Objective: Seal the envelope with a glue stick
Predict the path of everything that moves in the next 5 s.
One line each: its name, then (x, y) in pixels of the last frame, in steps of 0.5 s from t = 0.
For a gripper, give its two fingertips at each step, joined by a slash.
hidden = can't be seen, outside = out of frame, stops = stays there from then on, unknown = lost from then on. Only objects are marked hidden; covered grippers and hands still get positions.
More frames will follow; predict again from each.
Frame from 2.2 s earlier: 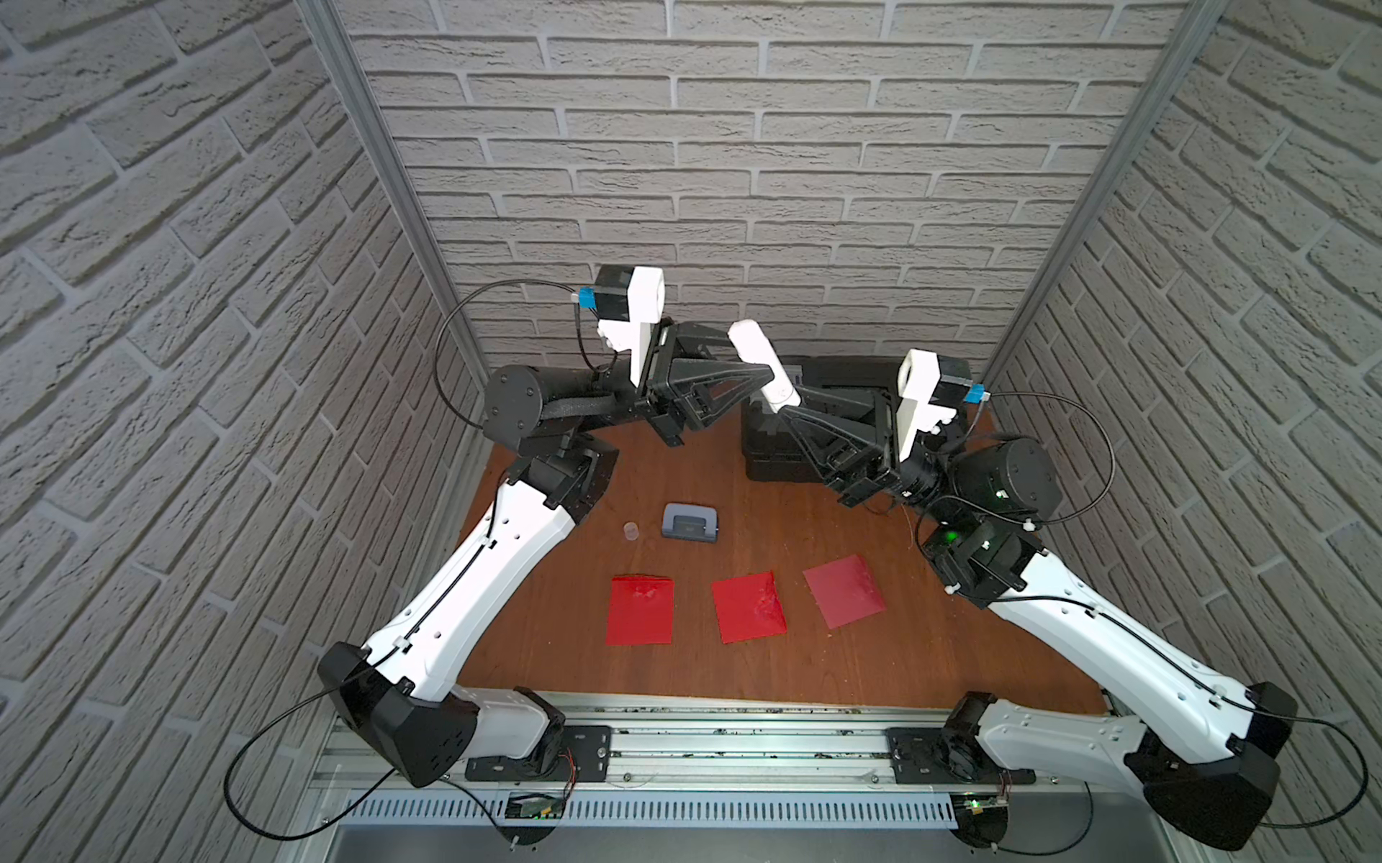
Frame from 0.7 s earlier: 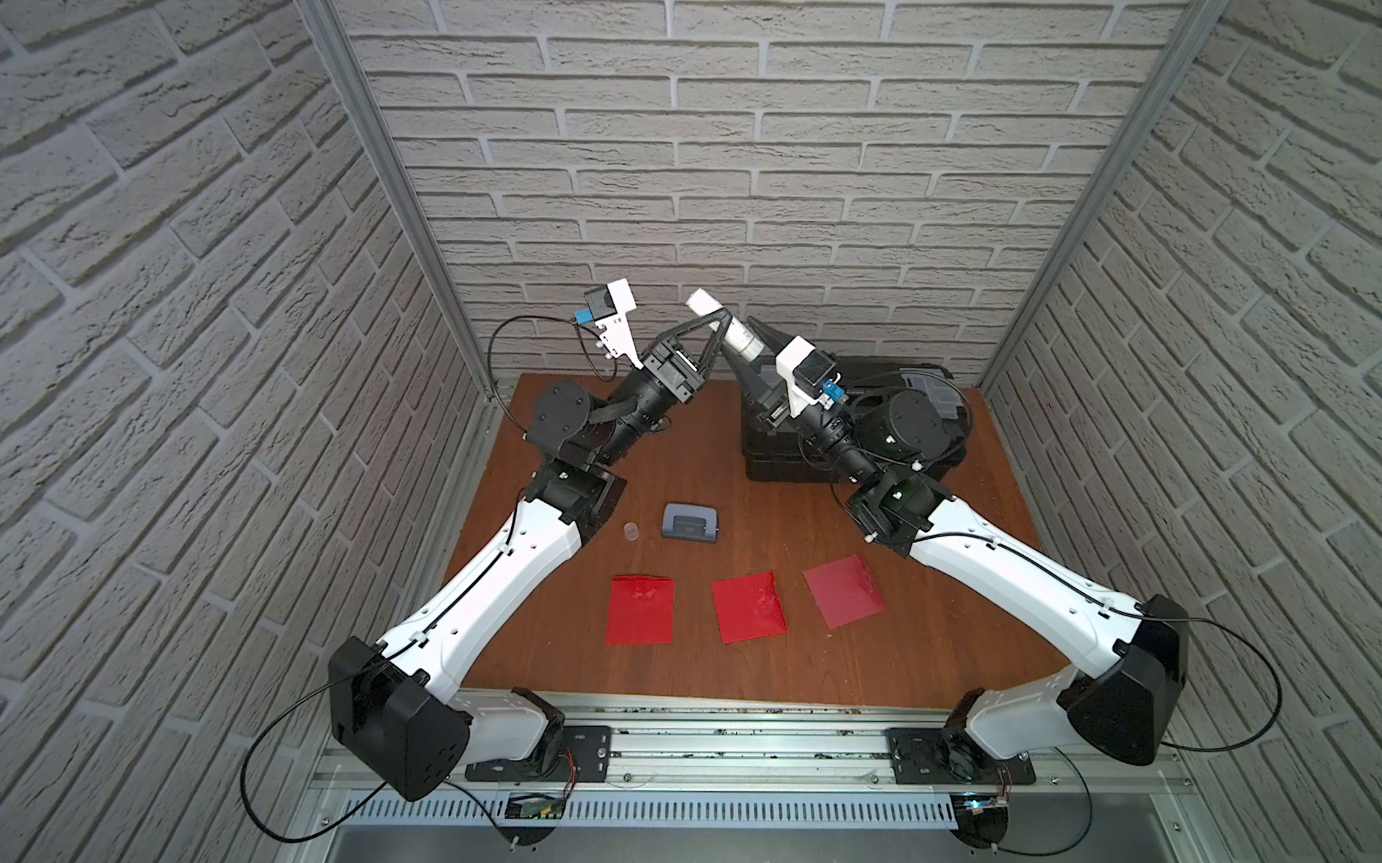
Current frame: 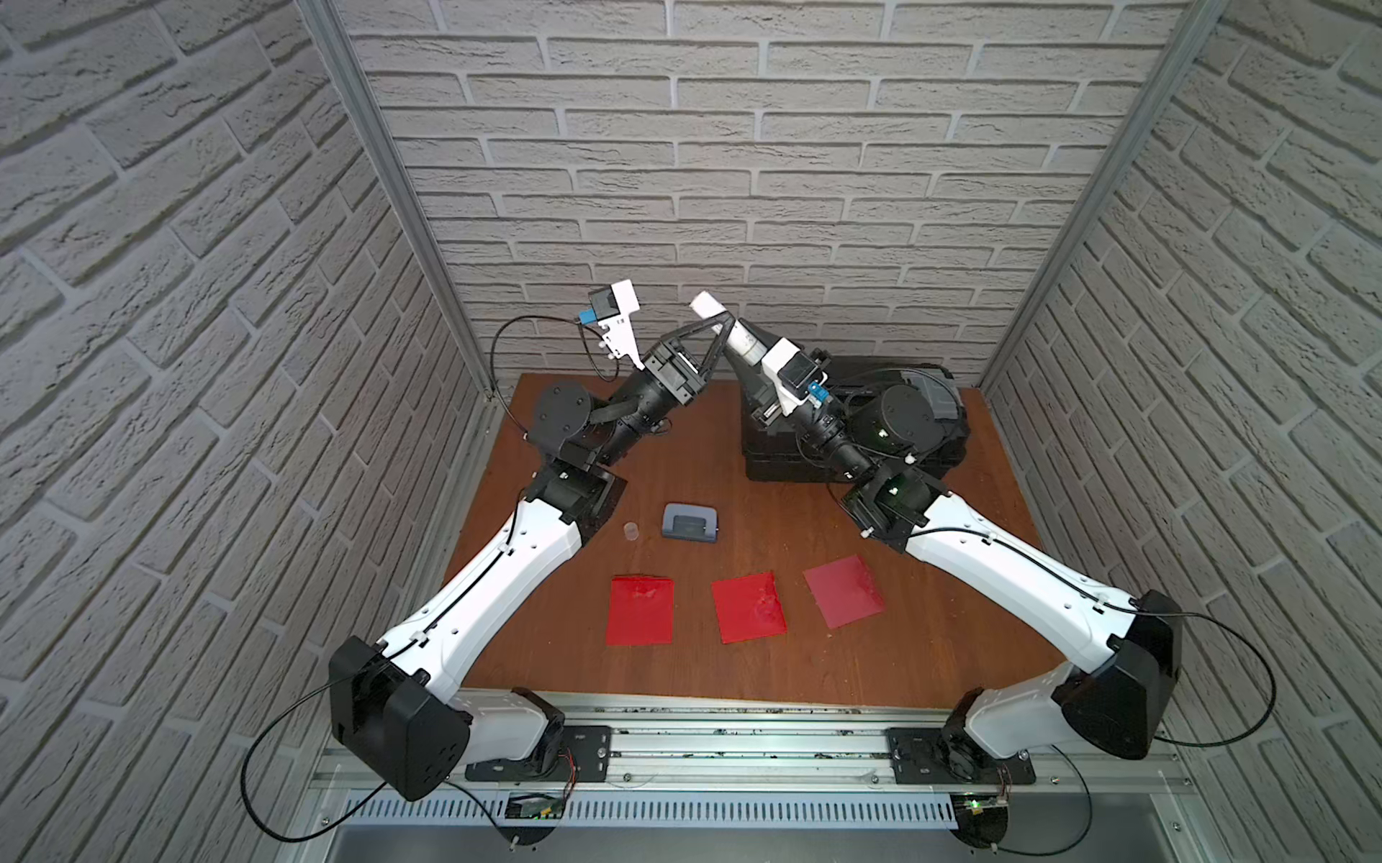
white glue stick: (730, 328) (730, 328) (730, 328) (768, 375) (819, 419) (892, 457) (875, 479) (790, 552) stops
bright red envelope: (747, 606) (747, 606) (747, 606) (747, 606) (747, 606) (747, 606) (747, 601) (747, 576) stops
robot's left gripper: (728, 319)/(731, 317) (728, 320)/(731, 318) (727, 320)/(730, 318) (703, 365)/(719, 364) (726, 453)/(745, 466) (779, 514)/(782, 541) (768, 556)/(760, 580) (777, 566)/(768, 589) (782, 577)/(774, 595) (773, 580)/(772, 583) (748, 565)/(752, 570)
robot's right gripper: (721, 346)/(740, 326) (722, 344)/(739, 326) (725, 342)/(738, 328) (746, 372)/(759, 360) (830, 440)/(842, 434) (885, 463)/(897, 461) (889, 470)/(900, 468) (893, 471)/(905, 468) (896, 472)/(908, 469) (898, 475)/(910, 472) (870, 482)/(881, 479)

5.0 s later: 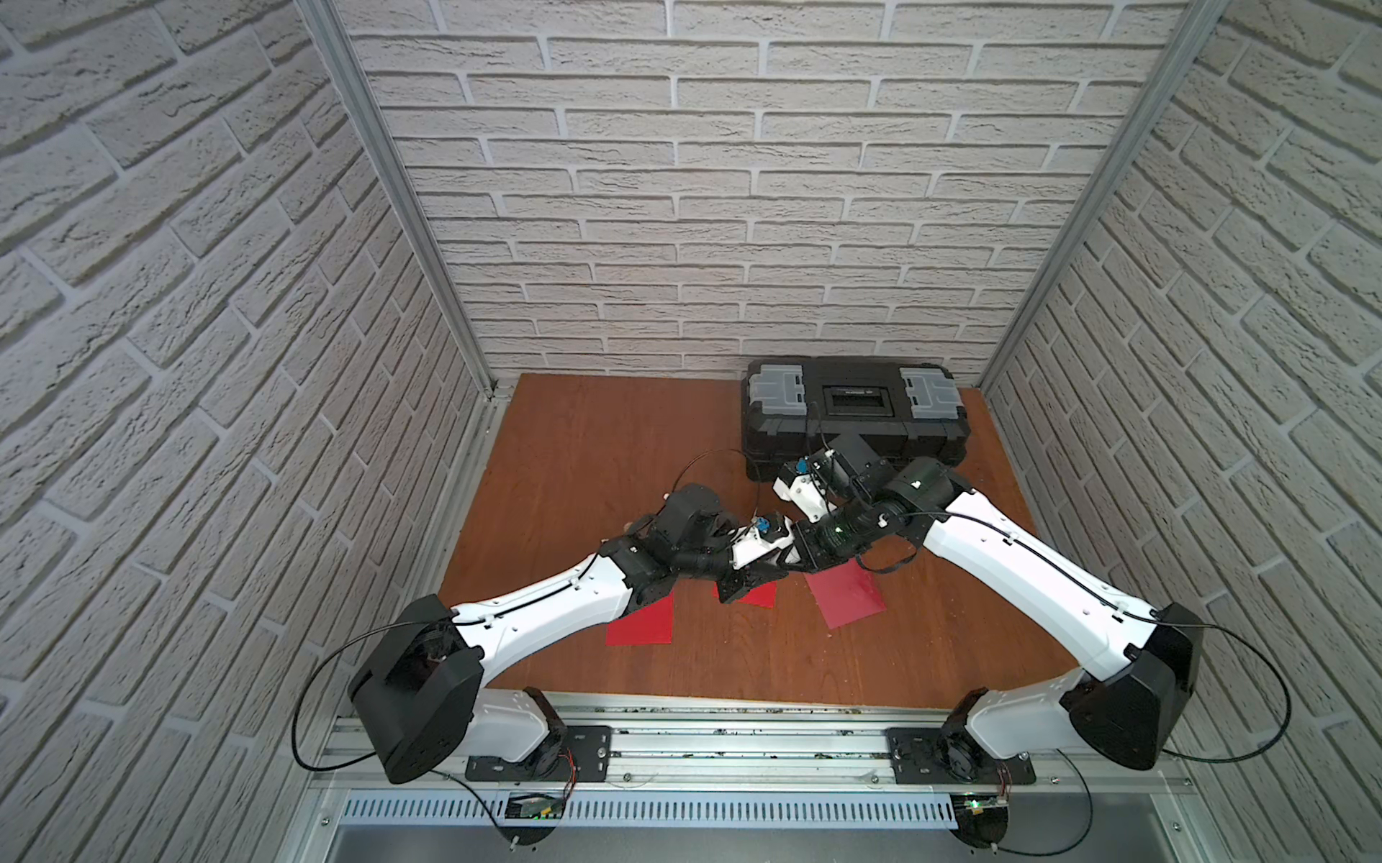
white glue stick: (788, 554) (786, 551) (792, 544) (806, 532) (812, 529) (812, 533) (814, 534) stops
robot's left gripper: (748, 565)/(752, 569) (733, 574)/(752, 583) (742, 543)/(759, 563) (767, 545)/(778, 579) (782, 559)/(786, 574) (783, 559)/(786, 574) (753, 531)/(762, 562) (730, 522)/(734, 550) (736, 527)/(736, 549) (734, 541)/(733, 550) (738, 556)/(738, 557)
robot's right gripper: (874, 480)/(885, 477) (818, 525)/(827, 522) (788, 556)/(797, 552) (773, 565)/(782, 562) (776, 561)/(786, 557) (776, 564)/(788, 560) (785, 547)/(794, 544) (810, 528)/(819, 526) (818, 537)/(827, 535) stops

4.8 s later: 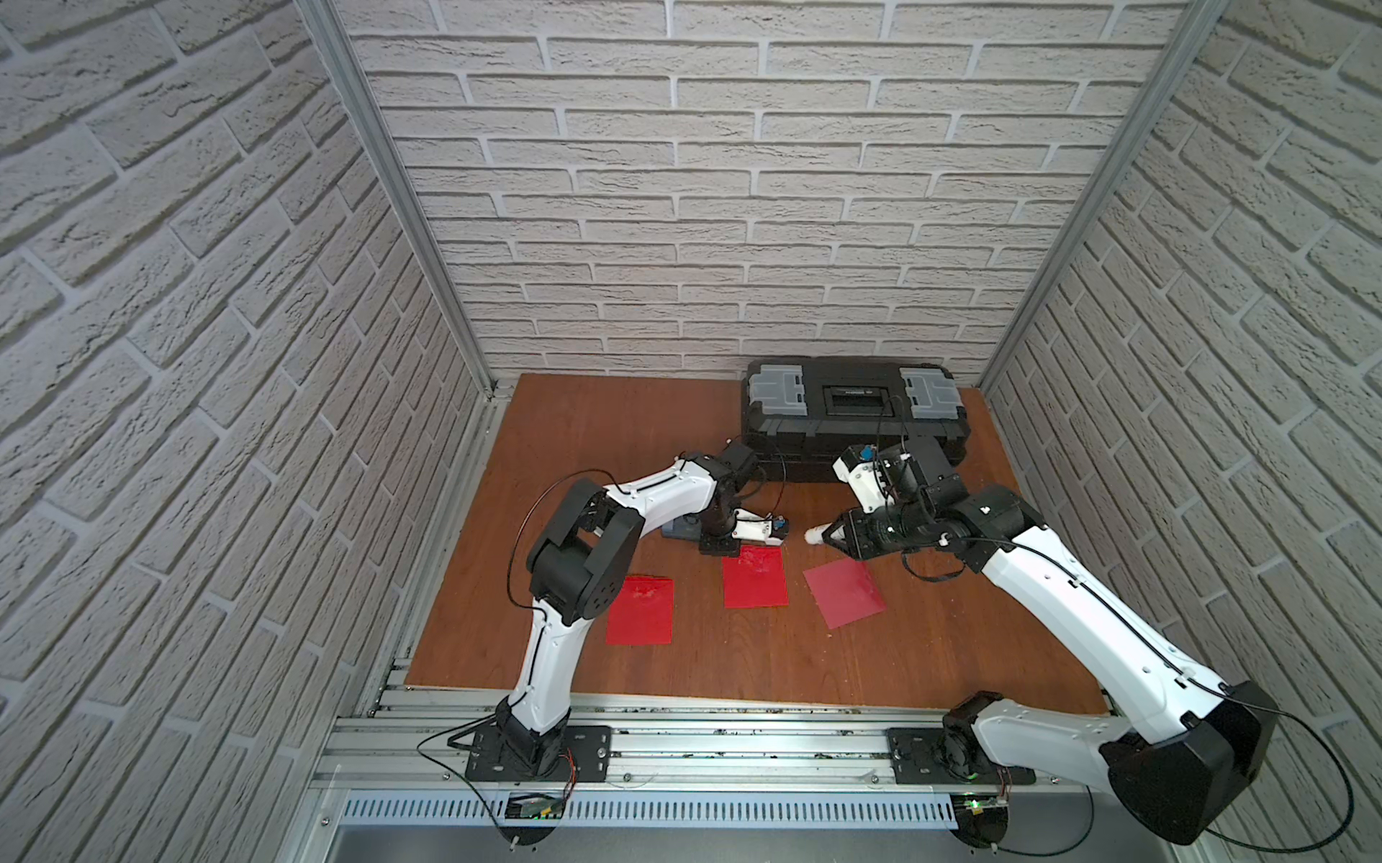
white glue stick: (825, 533) (823, 544) (792, 585) (776, 588) (771, 585) (769, 585) (767, 587) (763, 589) hidden hidden hidden
bright red envelope: (754, 574) (764, 587) (775, 580) (775, 593) (773, 602) (773, 602) (784, 604) stops
robot's left gripper: (733, 551)/(733, 552) (733, 570)/(734, 571) (743, 589)/(744, 589) (736, 603)/(737, 603) (728, 604)/(738, 609) (733, 598)/(738, 600) (748, 599)/(749, 600) stops
robot's right gripper: (824, 535)/(833, 533) (820, 546)/(830, 543) (789, 583)/(800, 581) (770, 584)/(781, 582) (763, 580)/(774, 578) (761, 579)/(772, 577) (760, 581)/(771, 579) (756, 583)/(767, 581) (761, 586)/(772, 583) stops

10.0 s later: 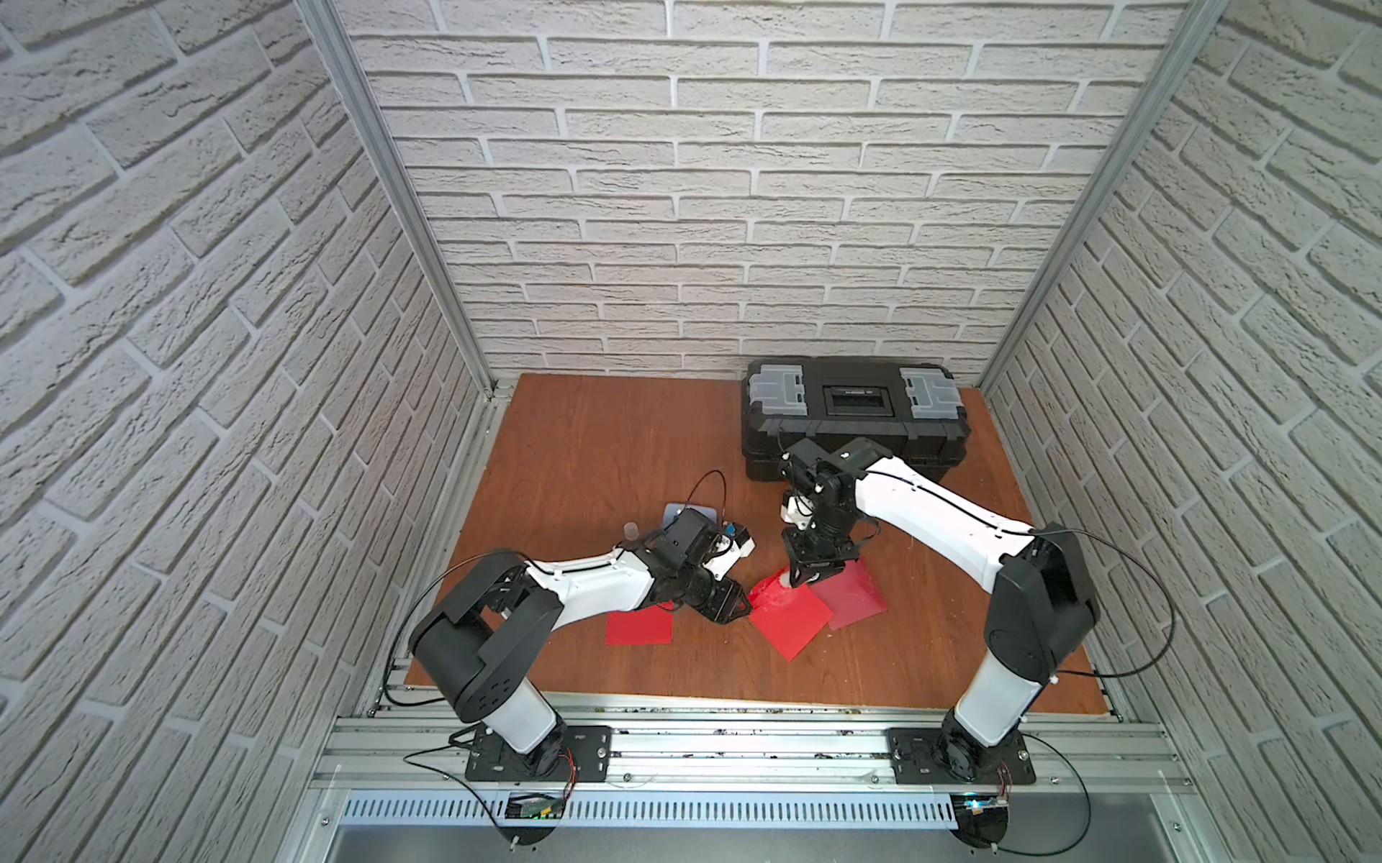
white glue stick: (790, 576) (781, 579) (779, 578) (784, 576) (786, 574) (783, 575) (776, 583) (785, 590) (777, 600) stops
robot's left gripper: (734, 602)/(750, 612) (745, 582)/(762, 601) (761, 575)/(776, 601) (776, 588)/(781, 598) (778, 581)/(784, 591) (776, 582)/(782, 591) (751, 586)/(764, 602) (740, 599)/(754, 615) (744, 598)/(750, 604) stops
robot's right gripper: (789, 581)/(801, 580) (780, 588)/(790, 588) (769, 586)/(779, 588) (775, 575)/(785, 576) (773, 564)/(793, 568) (770, 564)/(780, 566) (764, 567)/(775, 565) (777, 579)/(787, 576) (764, 595)/(772, 587) stops

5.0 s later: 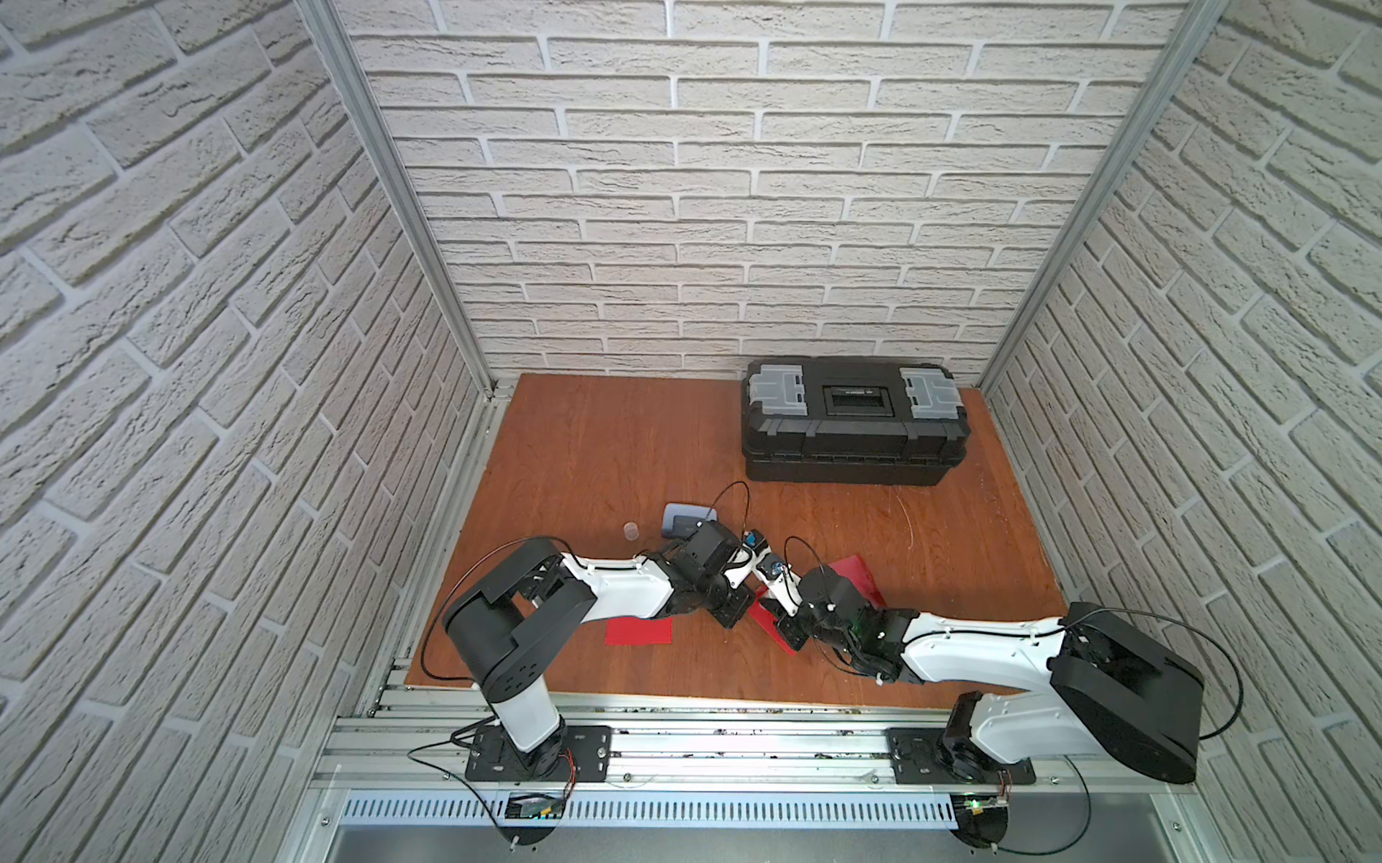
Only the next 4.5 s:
white glue stick: (773, 606) hidden (773, 606) hidden hidden (762, 611) hidden hidden (777, 600) (810, 580)
robot's left gripper: (751, 603)/(752, 604) (750, 604)/(751, 605) (750, 604)/(750, 605) (750, 604)/(750, 605) (749, 604)/(750, 604) (746, 604)/(746, 604) (746, 603)/(746, 603) (741, 604)/(742, 605) (737, 606)/(737, 607) (722, 607)/(730, 614)
robot's right gripper: (756, 599)/(763, 590) (772, 590)/(781, 583) (760, 598)/(768, 591) (758, 597)/(767, 589) (769, 584)/(779, 578) (747, 604)/(755, 596) (767, 586)/(777, 581) (750, 596)/(759, 590) (765, 603)/(774, 597) (800, 571)/(810, 567)

